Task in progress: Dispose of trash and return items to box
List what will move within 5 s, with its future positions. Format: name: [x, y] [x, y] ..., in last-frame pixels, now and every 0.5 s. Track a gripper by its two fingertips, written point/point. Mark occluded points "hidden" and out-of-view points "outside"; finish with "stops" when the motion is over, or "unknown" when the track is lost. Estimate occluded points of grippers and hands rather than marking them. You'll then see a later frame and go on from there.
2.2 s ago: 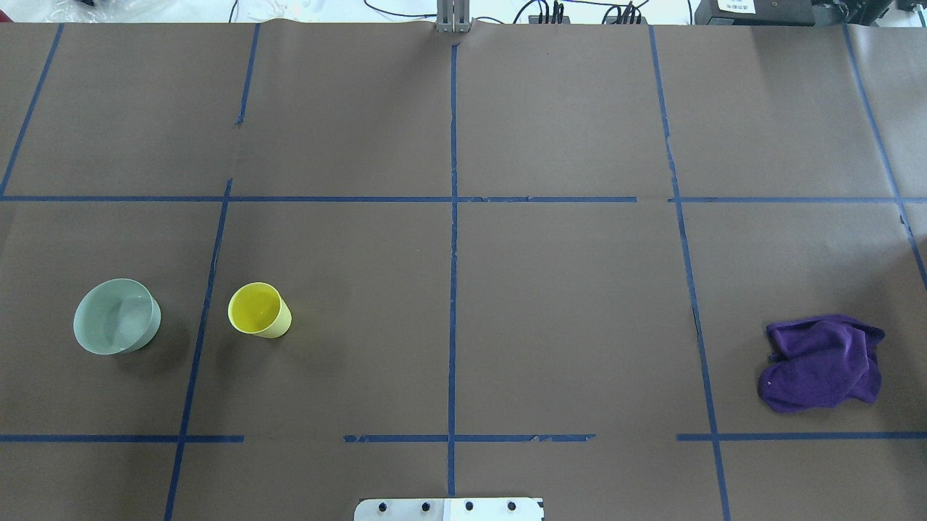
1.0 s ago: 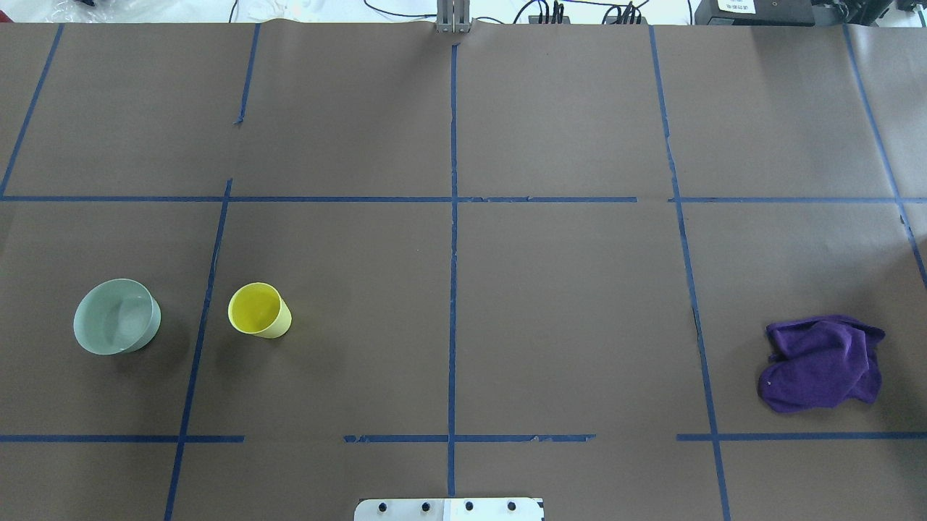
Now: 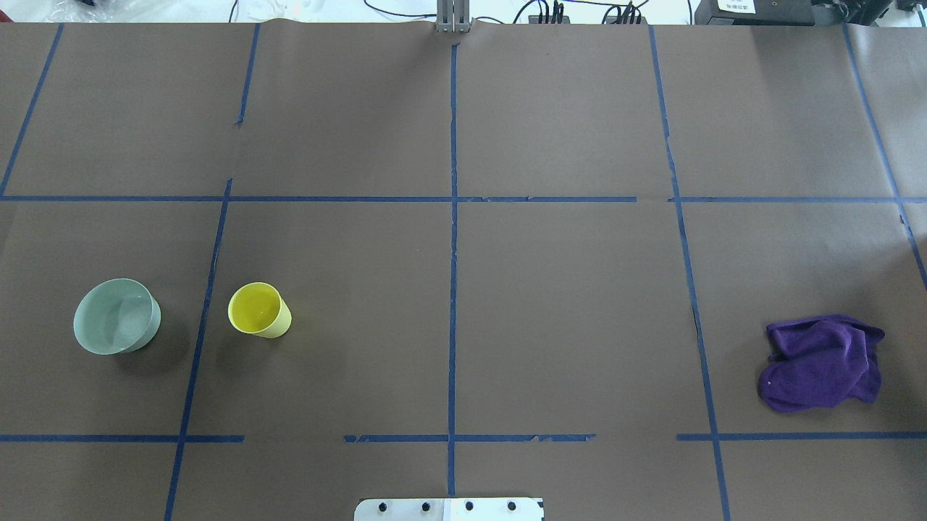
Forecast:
yellow cup: [259, 310] [259, 310] [260, 311] [261, 312] [262, 313] [231, 288] [196, 262] hidden hidden hidden hidden
left gripper: outside [122, 219]/[101, 219] [168, 243]/[149, 244] [219, 270]/[202, 271] [269, 297]/[255, 299] [230, 280]/[219, 281] [181, 259]/[174, 259] outside outside outside outside

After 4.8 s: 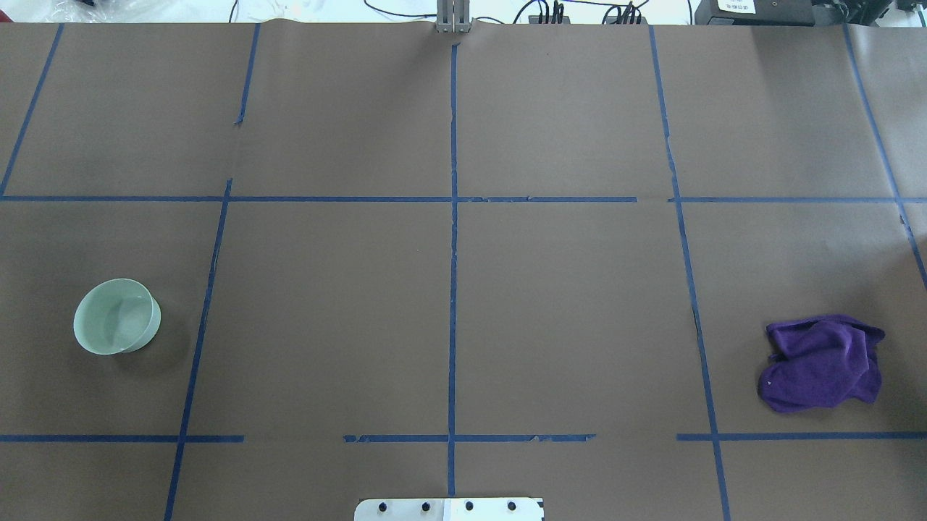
purple cloth: [821, 363] [821, 363] [821, 363] [821, 363] [821, 363] [821, 363] [826, 358] [842, 339] [906, 297] hidden hidden
right gripper: outside outside outside outside [834, 266]/[850, 268] [817, 321]/[831, 326] [821, 340]/[828, 343] [858, 314]/[864, 318] outside outside outside

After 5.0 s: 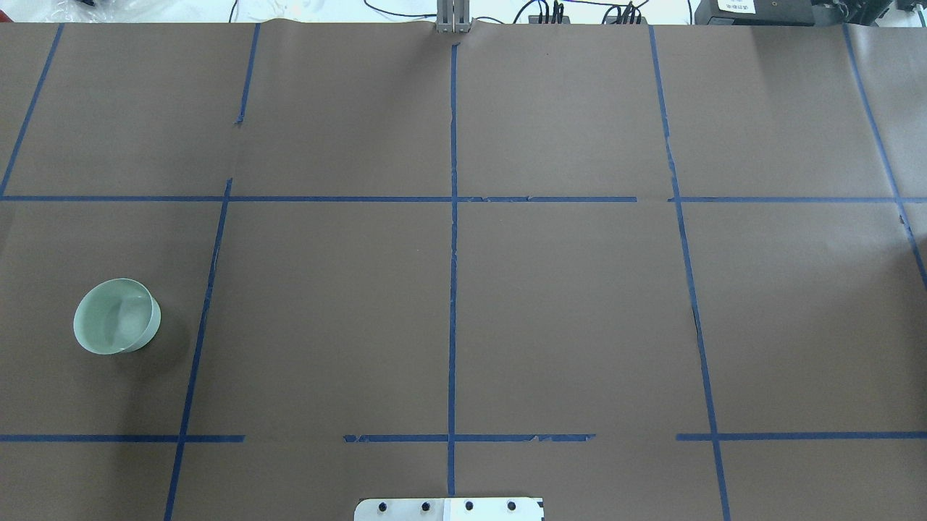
pale green bowl: [116, 316] [116, 316] [116, 316] [117, 314] [121, 310] [52, 306] hidden hidden hidden hidden hidden
left gripper: outside outside [52, 272]/[33, 273] [94, 297]/[80, 298] [93, 310]/[80, 310] [21, 297]/[15, 298] outside outside outside outside outside

